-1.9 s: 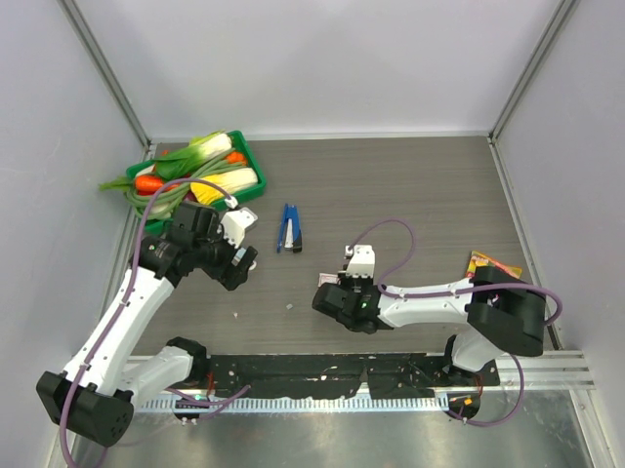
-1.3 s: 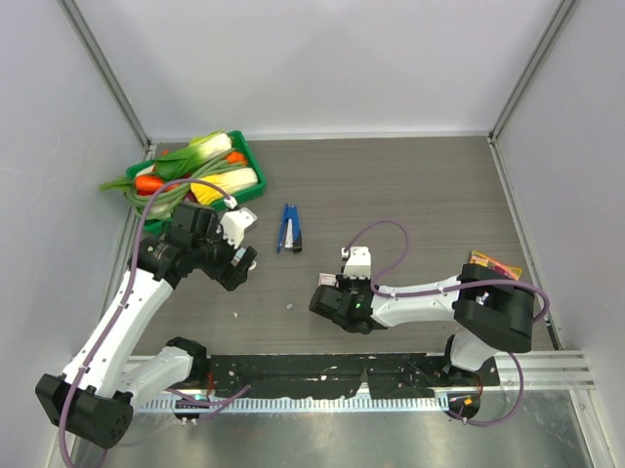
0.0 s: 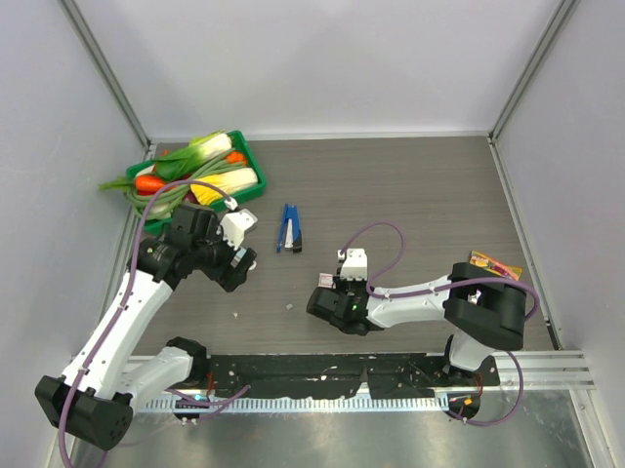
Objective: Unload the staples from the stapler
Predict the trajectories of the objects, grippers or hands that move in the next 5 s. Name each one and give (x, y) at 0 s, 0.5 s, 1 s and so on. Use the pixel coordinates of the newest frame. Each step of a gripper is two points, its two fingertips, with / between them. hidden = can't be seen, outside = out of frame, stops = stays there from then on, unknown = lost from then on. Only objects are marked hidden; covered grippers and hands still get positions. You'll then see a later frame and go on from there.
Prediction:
robot's left gripper: (223, 257)/(245, 278) (224, 258)/(246, 279) (231, 262)/(250, 281) (264, 279)/(276, 300) (275, 279)/(286, 303) (278, 289)/(288, 314) (284, 287)/(294, 313) (288, 291)/(297, 317) (289, 295)/(295, 316) (290, 298)/(294, 313) (291, 304)/(292, 308)
robot's right gripper: (351, 282)/(357, 282) (346, 278)/(356, 278) (344, 277)/(352, 275) (362, 250)/(372, 250) (345, 256)/(347, 256) (344, 265)/(344, 265) (333, 277)/(333, 277) (345, 274)/(347, 274) (358, 280)/(358, 280) stops

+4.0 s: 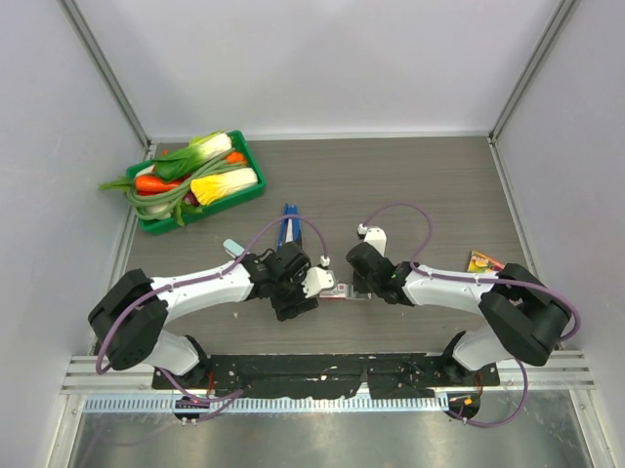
robot's left gripper: (289, 295)/(295, 316) (290, 298)/(294, 312) (291, 304)/(292, 308) (292, 297)/(293, 300) (305, 269)/(306, 272) (316, 260)/(316, 261) (318, 234)/(318, 233) (317, 238)/(316, 238) (316, 240)/(315, 239) stops
robot's right gripper: (358, 281)/(358, 281) (360, 281)/(360, 281) (360, 278)/(361, 278) (360, 270)/(360, 270) (356, 259)/(361, 259) (338, 265)/(346, 260) (331, 265)/(341, 251) (321, 253)/(329, 237) (314, 253)/(318, 243) stops

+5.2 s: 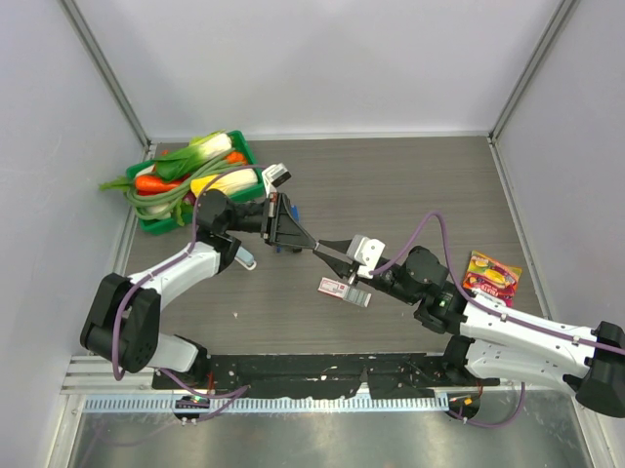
robot's left gripper: (317, 244)/(316, 243) (317, 246)/(317, 245) (319, 252)/(317, 249) (300, 219)/(311, 218) (268, 244)/(289, 250) (264, 248)/(285, 255) (264, 248)/(285, 256) stops
robot's right gripper: (315, 249)/(319, 240) (315, 248)/(318, 243) (316, 248)/(319, 242) (328, 261)/(330, 256) (349, 275)/(352, 271) (357, 289)/(360, 285) (358, 297)/(361, 293) (359, 301)/(362, 297) (358, 300)/(361, 296) (355, 299)/(362, 290) (352, 293)/(358, 284)

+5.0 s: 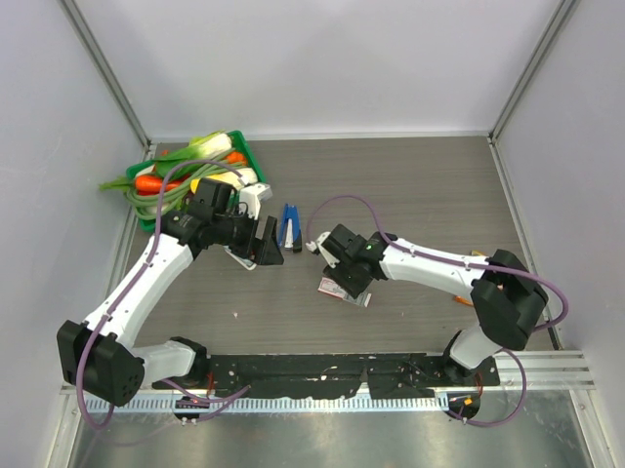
robot's right gripper: (352, 292)/(359, 284) (367, 272)/(367, 272) (368, 283)/(368, 283) (365, 285)/(365, 285) (365, 287)/(365, 287) (361, 289)/(361, 289) (361, 290)/(361, 290) (359, 286)/(359, 286) (355, 287)/(355, 287) (355, 292)/(355, 292) (350, 300)/(350, 300)

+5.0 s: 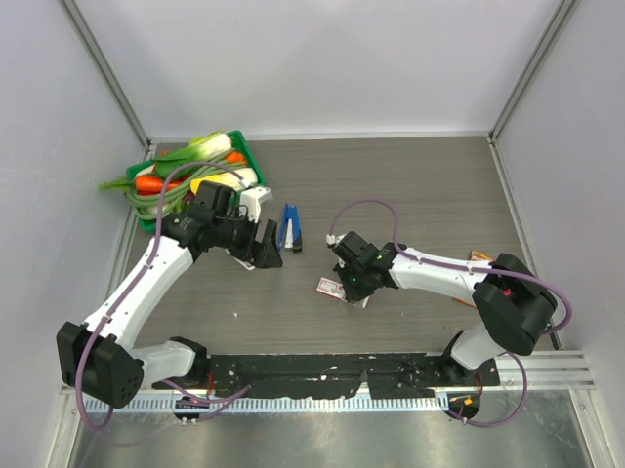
robot's right gripper: (350, 300)/(350, 300) (347, 292)/(350, 291) (353, 291)/(354, 291) (354, 292)/(354, 292) (354, 298)/(354, 298) (349, 297)/(354, 295) (355, 298)/(365, 293) (356, 298)/(364, 294) (355, 297)/(360, 294) (356, 296)/(358, 295) (355, 294)/(355, 294)

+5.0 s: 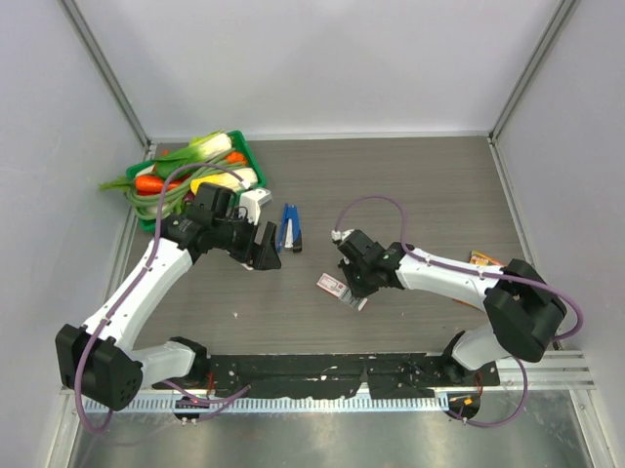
red and white staple box: (342, 292) (342, 292) (342, 292) (342, 292) (342, 292) (341, 292) (339, 293) (337, 294) (336, 294) (332, 294) (328, 294)
robot's left gripper: (261, 254)/(281, 264) (261, 254)/(281, 264) (262, 254)/(282, 265) (285, 260)/(304, 272) (296, 254)/(315, 267) (301, 255)/(318, 267) (307, 262)/(321, 273) (302, 280)/(313, 288) (307, 284)/(317, 291) (312, 288)/(317, 291) (312, 289)/(318, 292)
robot's right gripper: (355, 294)/(355, 294) (355, 297)/(355, 297) (353, 298)/(355, 296) (367, 304)/(374, 305) (365, 309)/(371, 311) (363, 305)/(366, 306) (359, 303)/(362, 303) (359, 302)/(360, 302) (359, 301)/(360, 302) (356, 300)/(357, 300) (346, 298)/(346, 298)

